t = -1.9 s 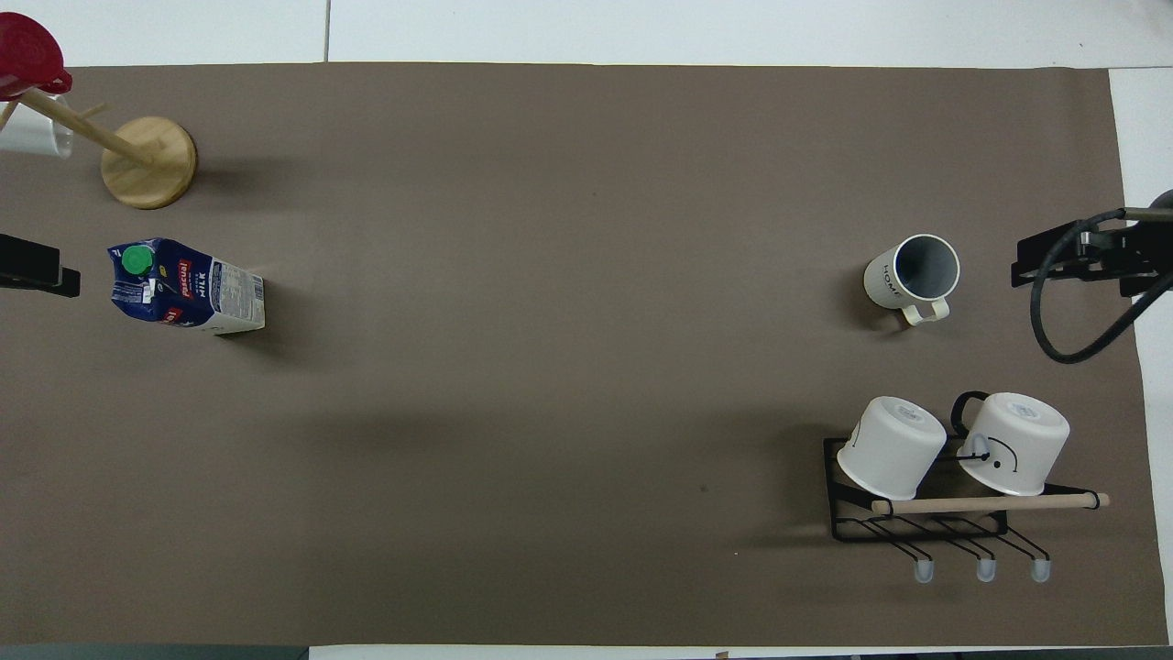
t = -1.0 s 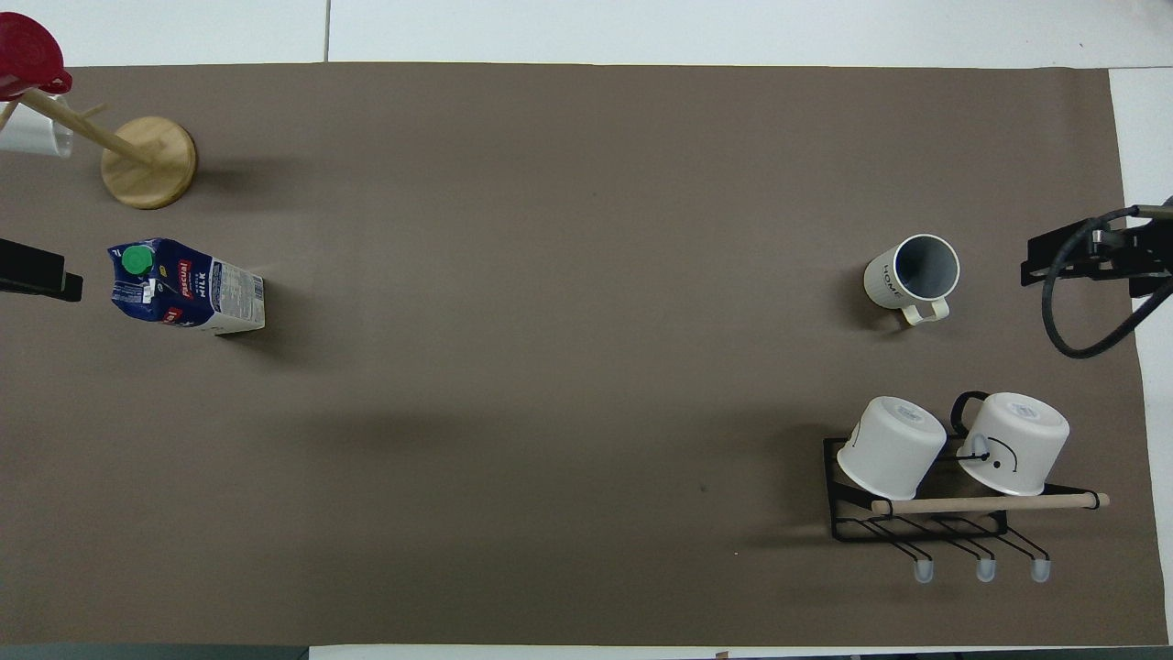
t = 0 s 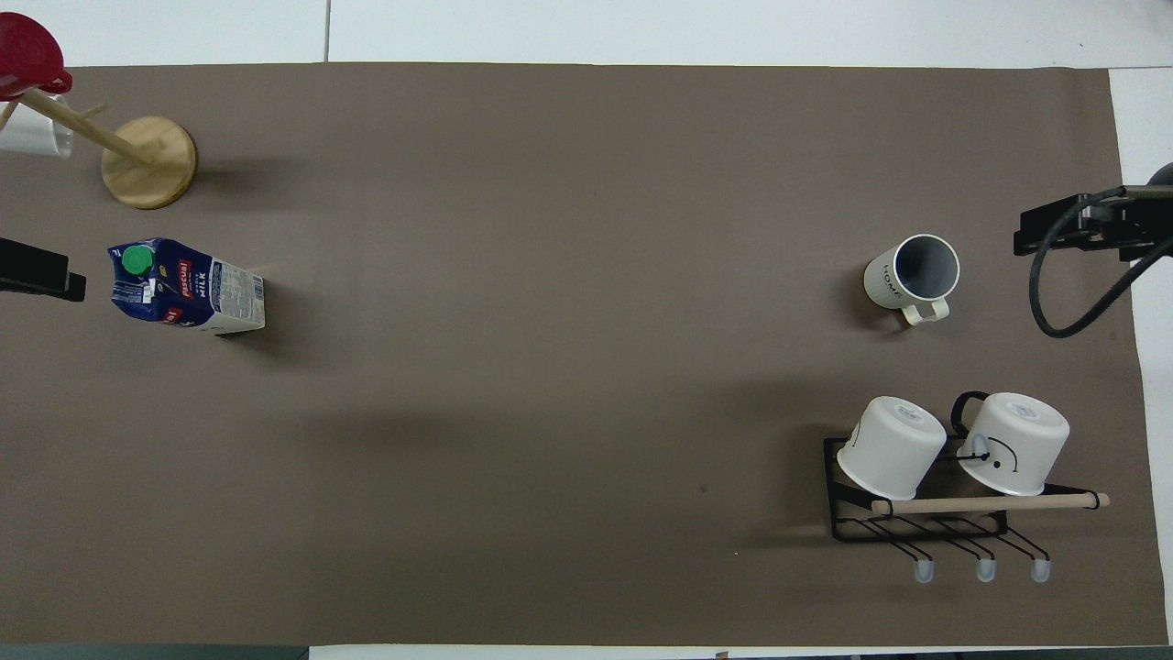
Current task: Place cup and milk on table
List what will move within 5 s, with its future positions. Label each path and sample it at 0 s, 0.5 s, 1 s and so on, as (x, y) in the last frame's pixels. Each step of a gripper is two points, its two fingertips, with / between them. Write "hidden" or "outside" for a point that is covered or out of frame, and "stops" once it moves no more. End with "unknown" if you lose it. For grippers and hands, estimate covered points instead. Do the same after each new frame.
white mug with dark interior: (913, 275) (913, 275) (913, 275) (913, 275) (905, 273) (816, 251) (679, 265) (613, 292) stops
blue milk carton: (189, 288) (189, 288) (189, 288) (189, 288) (189, 288) (189, 288) (189, 288) (189, 288) (189, 287) (194, 282) (241, 279)
robot's left gripper: (70, 287)/outside (70, 287)/outside (63, 287)/outside (46, 268)/outside (62, 252)/outside (101, 253)/(8, 260) (132, 263)/(46, 271) (155, 265)/(76, 277) (185, 265)/(111, 276) (174, 267)/(142, 272) (196, 255)/(161, 259)
robot's right gripper: (1122, 246)/(1022, 243) (1038, 181)/(958, 200) (988, 220)/(923, 247) (970, 237)/(912, 265) (937, 247)/(924, 253) (880, 229)/(876, 230) (706, 251)/(702, 251) (635, 288)/(632, 289) (640, 288)/(638, 289) (655, 280)/(623, 289) (813, 234)/(729, 240)

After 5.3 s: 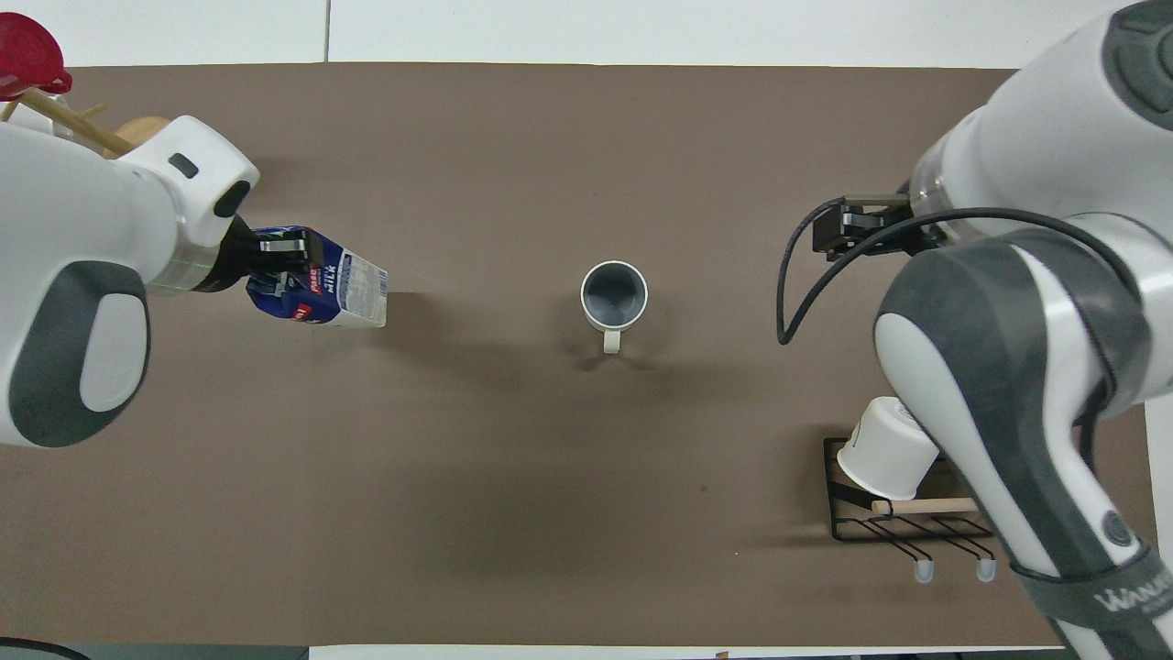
blue milk carton: (317, 279) (418, 295) (503, 286) (517, 293) stops
robot's left gripper: (302, 260)/(267, 264) (419, 277)/(384, 283) (504, 266)/(472, 273) (521, 280)/(482, 288) (521, 257)/(445, 274) (400, 270)/(309, 292) (251, 248)/(157, 265) (115, 257)/(11, 266) (32, 283)/outside stops
robot's right gripper: (933, 258)/(839, 253) (1065, 348)/(966, 329) (1167, 345)/(1059, 326) outside/(1077, 284) outside/(1061, 280) outside/(1064, 274) outside/(1065, 272) stops

